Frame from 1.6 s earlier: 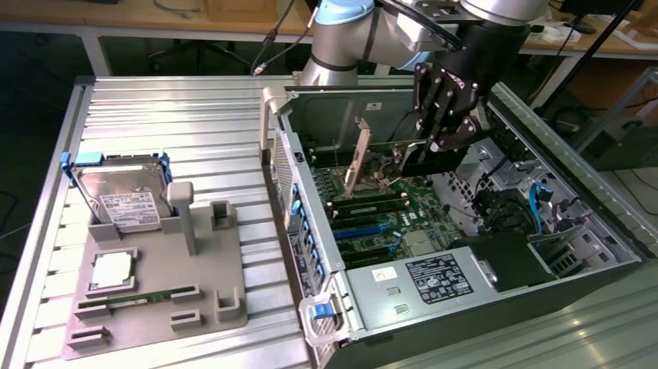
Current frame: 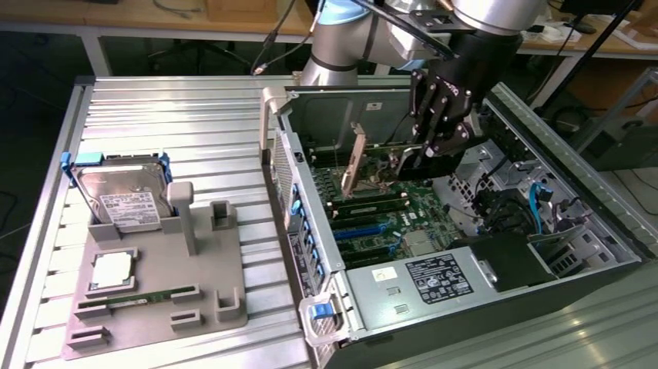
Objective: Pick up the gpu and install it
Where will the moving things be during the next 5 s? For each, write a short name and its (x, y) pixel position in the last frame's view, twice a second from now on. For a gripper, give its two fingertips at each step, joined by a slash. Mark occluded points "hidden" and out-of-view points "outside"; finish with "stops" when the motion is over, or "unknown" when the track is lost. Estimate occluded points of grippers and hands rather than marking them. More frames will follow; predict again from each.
graphics card with metal bracket: (401, 166) (398, 169) (395, 172) (392, 175) (390, 177) (388, 179) (387, 180) (385, 182) (384, 184) (382, 186) (380, 188)
gripper: (416, 152)/(422, 161) (412, 157)/(418, 166) (409, 160)/(415, 169) (405, 164)/(410, 173) (402, 166)/(407, 175) (401, 168)/(406, 177) (399, 170)/(404, 179) (398, 171)/(403, 180) (397, 173)/(402, 182) (394, 175)/(399, 184) (392, 178)/(396, 187)

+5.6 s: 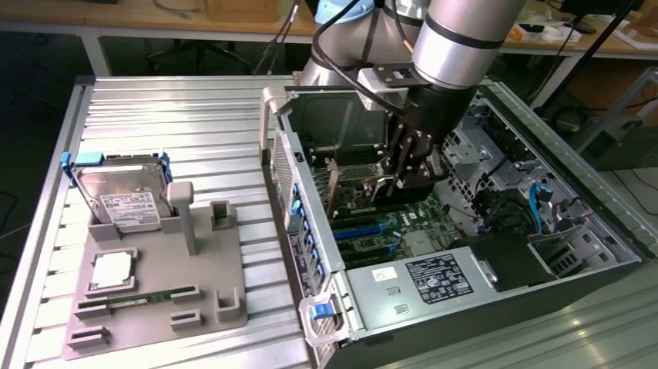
graphics card with metal bracket: (378, 191) (376, 193) (375, 195) (374, 197) (372, 199) (371, 202) (370, 205) (369, 207) stops
gripper: (389, 182)/(394, 191) (388, 184)/(392, 193) (386, 187)/(391, 196) (385, 188)/(390, 197) (384, 190)/(389, 199) (383, 193)/(387, 202) (381, 196)/(385, 205) (379, 199)/(383, 208) stops

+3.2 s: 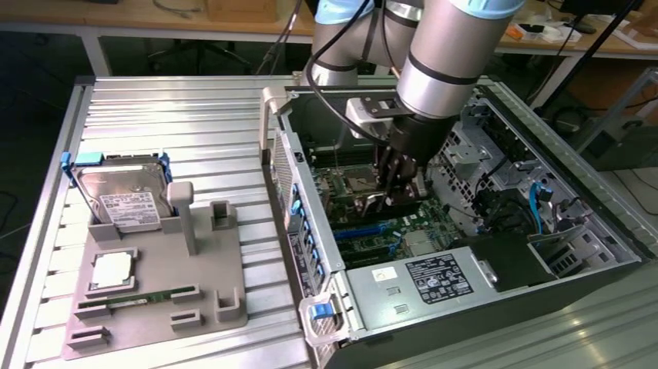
gripper: (380, 197)/(384, 206) (378, 200)/(382, 209) (375, 202)/(379, 211) (375, 202)/(379, 211) (375, 202)/(379, 211) (374, 202)/(378, 211) (373, 203)/(378, 212) (371, 204)/(375, 213) stops

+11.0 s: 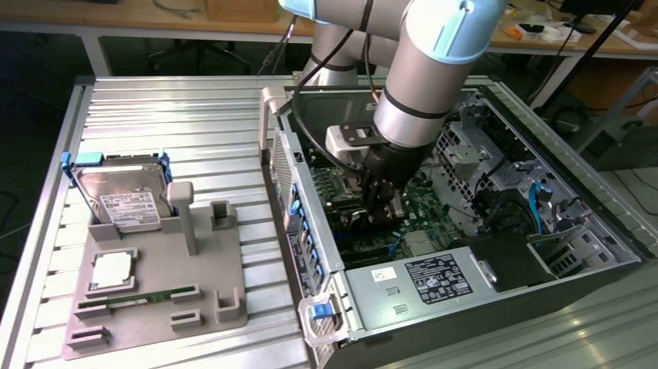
gripper: (360, 216)/(364, 225) (360, 217)/(363, 226) (359, 217)/(363, 226) (359, 218)/(363, 227) (359, 218)/(362, 227) (358, 211)/(365, 230) (361, 202)/(369, 221) (364, 197)/(370, 214) (367, 205)/(367, 207) stops

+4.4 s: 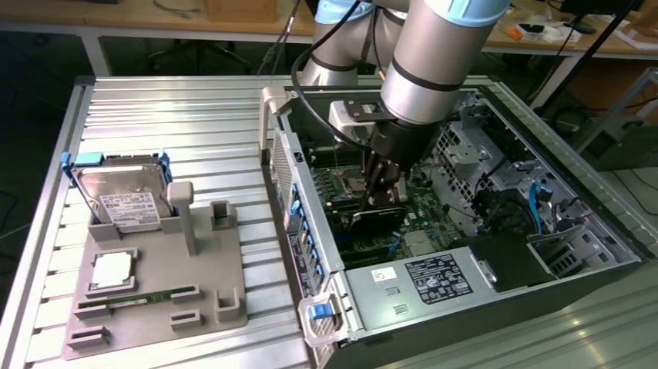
gripper: (367, 206)/(367, 206) (367, 206)/(367, 206) (367, 206)/(367, 206) (367, 206)/(367, 206) (360, 212)/(360, 212) (314, 206)/(314, 206) (310, 201)/(310, 201) (309, 203)/(309, 204) (311, 209)/(311, 210) (316, 207)/(317, 208) (322, 201)/(322, 201)

